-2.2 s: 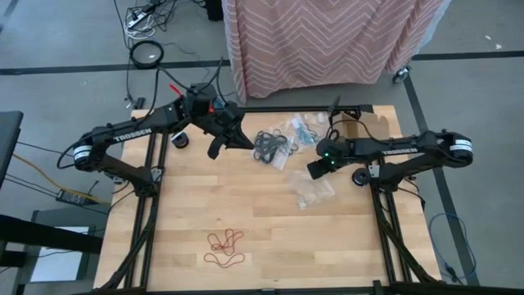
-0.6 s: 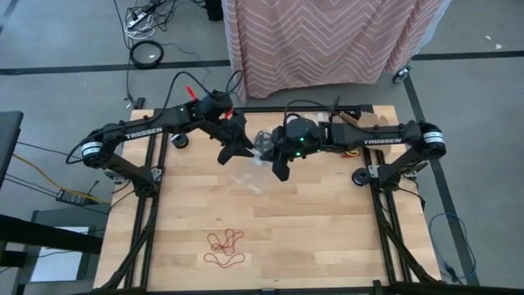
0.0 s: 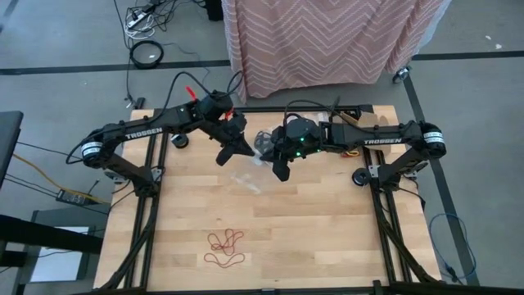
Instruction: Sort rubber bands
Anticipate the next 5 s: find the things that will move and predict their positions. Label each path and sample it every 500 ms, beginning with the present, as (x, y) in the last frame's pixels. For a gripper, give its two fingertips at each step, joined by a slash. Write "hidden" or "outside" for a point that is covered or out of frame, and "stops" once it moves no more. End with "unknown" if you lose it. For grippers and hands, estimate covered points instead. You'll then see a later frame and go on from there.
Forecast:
robot's right gripper: (261, 159)/(261, 159) (260, 164)/(260, 160) (264, 159)/(265, 158) (265, 160)/(265, 160) (262, 157)/(262, 157) (262, 157)/(262, 157) (263, 158)/(263, 158) (261, 160)/(261, 160) (263, 161)/(263, 161) (268, 173)/(268, 173) (262, 177)/(262, 173)

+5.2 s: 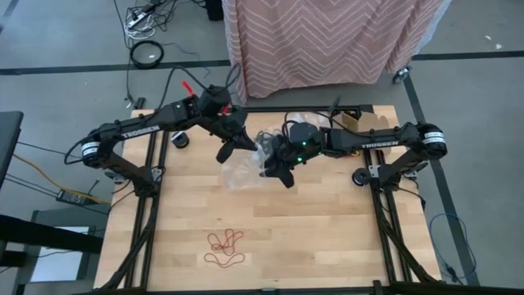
clear plastic zip bag: (244, 170) (248, 166) (253, 162) (253, 160) (241, 179) (238, 183) (237, 173) (237, 170) (242, 169) (242, 172) (239, 175)
robot's left gripper: (256, 150)/(256, 150) (259, 179)/(259, 179) (258, 181)/(258, 181) (250, 173)/(250, 173) (245, 160)/(245, 160) (243, 161)/(243, 161) (242, 161)/(242, 161) (241, 161)/(241, 161) (245, 159)/(245, 159) (250, 155)/(250, 155) (250, 155)/(250, 155)
robot's right gripper: (260, 175)/(260, 168) (250, 173)/(251, 167) (250, 171)/(251, 165) (252, 175)/(252, 170) (251, 175)/(250, 170) (254, 176)/(254, 175) (253, 170)/(253, 170) (254, 167)/(254, 167) (259, 169)/(259, 169) (254, 174)/(254, 171) (248, 176)/(248, 168)

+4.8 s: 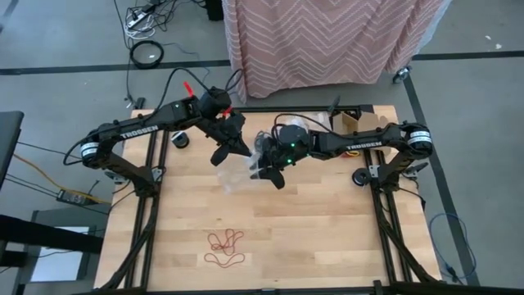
clear plastic zip bag: (241, 173) (237, 177) (240, 175) (240, 175) (240, 175) (241, 175) (241, 174) (240, 172) (237, 171) (220, 170) (205, 168)
robot's left gripper: (250, 155)/(250, 155) (250, 157)/(250, 157) (253, 172)/(253, 172) (256, 175)/(256, 175) (257, 176)/(257, 176) (258, 176)/(258, 176) (252, 171)/(252, 171) (241, 163)/(241, 163) (237, 162)/(237, 162) (214, 163)/(214, 163) (199, 157)/(199, 157)
robot's right gripper: (251, 177)/(250, 169) (246, 172)/(245, 164) (245, 170)/(245, 163) (245, 170)/(245, 164) (246, 171)/(246, 164) (246, 171)/(246, 164) (248, 174)/(248, 168) (250, 165)/(249, 160) (255, 177)/(253, 173) (259, 198)/(258, 192) (256, 224)/(254, 219)

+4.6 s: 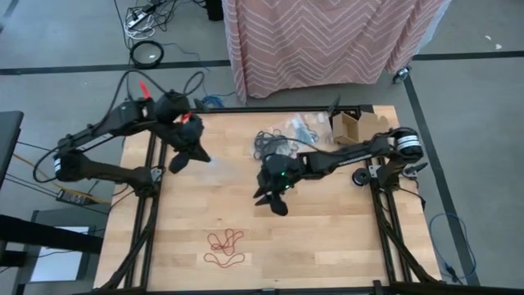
clear plastic zip bag: (215, 170) (203, 168) (194, 170) (187, 175) (181, 176) (183, 174) (182, 174) (177, 174) stops
red rubber band: (221, 240) (221, 240) (221, 240) (221, 240) (221, 240) (221, 240) (215, 236) (218, 214) (218, 206) stops
red rubber band: (232, 243) (232, 243) (232, 243) hidden hidden hidden (227, 238) (230, 216) (229, 211) stops
robot's left gripper: (210, 161)/(210, 161) (197, 155)/(197, 155) (189, 160)/(189, 160) (181, 166)/(181, 166) (170, 166)/(170, 166) (170, 162)/(170, 162) (169, 162)/(169, 162) (159, 161)/(159, 161) stops
robot's right gripper: (256, 204)/(255, 197) (257, 229)/(256, 225) (255, 253)/(254, 250) (233, 270)/(232, 268) (228, 268)/(228, 268) (227, 256)/(227, 255) (222, 234)/(222, 234) (224, 206)/(224, 206) (213, 211)/(213, 211) (244, 261)/(244, 261) (238, 254)/(238, 254)

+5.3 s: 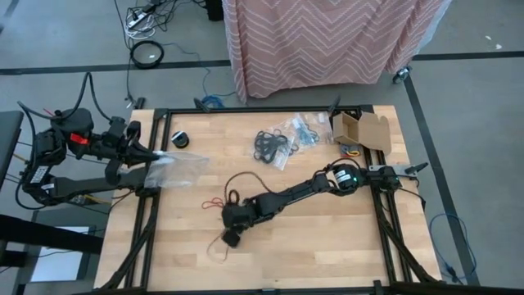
clear plastic zip bag: (176, 170) (176, 170) (174, 173) (172, 174) (170, 174) (176, 174) (189, 176) (202, 178) (210, 176) (219, 177) (230, 180)
red rubber band: (219, 206) (219, 206) (219, 206) (219, 206) (219, 206) (219, 206) hidden hidden (278, 211) stops
red rubber band: (228, 211) (227, 206) (226, 205) (226, 204) (225, 203) (225, 203) hidden hidden hidden (291, 212) (291, 212)
red rubber band: (220, 245) (224, 223) (224, 223) (224, 222) (224, 222) (224, 222) hidden hidden (289, 219) stops
robot's left gripper: (161, 157)/(161, 157) (161, 158)/(161, 158) (160, 160)/(160, 160) (158, 163)/(158, 163) (157, 163)/(157, 163) (158, 162)/(158, 162) (159, 159)/(159, 159) (182, 162)/(182, 162) (196, 163)/(196, 163) (201, 156)/(201, 156) (220, 177)/(220, 177)
robot's right gripper: (231, 225)/(231, 225) (228, 201)/(228, 201) (228, 207)/(228, 207) (229, 216)/(230, 211) (228, 205)/(229, 194) (230, 207)/(230, 199) (253, 207)/(253, 207) (276, 199)/(276, 199) (285, 200)/(286, 199) (288, 206)/(292, 201) (287, 208)/(290, 205)

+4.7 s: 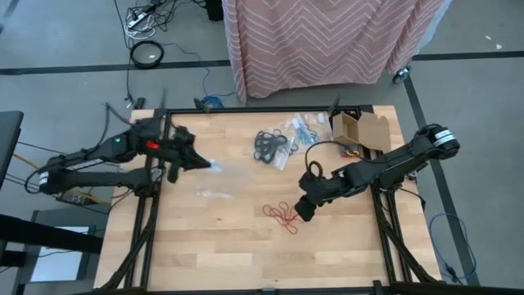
clear plastic zip bag: (223, 179) (235, 181) (236, 183) (237, 183) (237, 183) (237, 182) (238, 180) (242, 178) (248, 180) stops
red rubber band: (291, 212) (292, 212) (292, 212) (292, 212) (292, 212) (290, 204) (286, 178) (277, 170) (271, 158) stops
robot's left gripper: (210, 165)/(210, 165) (223, 174)/(223, 174) (223, 174)/(223, 174) (223, 175)/(223, 175) (223, 175)/(223, 175) (223, 174)/(223, 174) (225, 170)/(225, 170) (227, 170)/(227, 170) (236, 170)/(236, 170) (238, 171)/(238, 171) (241, 169)/(241, 170)
robot's right gripper: (296, 205)/(300, 201) (283, 211)/(285, 209) (287, 222)/(288, 221) (277, 212)/(277, 212) (287, 221)/(291, 216) (282, 213)/(282, 213) (291, 171)/(291, 171) (276, 160)/(276, 160) (271, 153)/(271, 153) (272, 148)/(272, 148) (271, 148)/(271, 148)

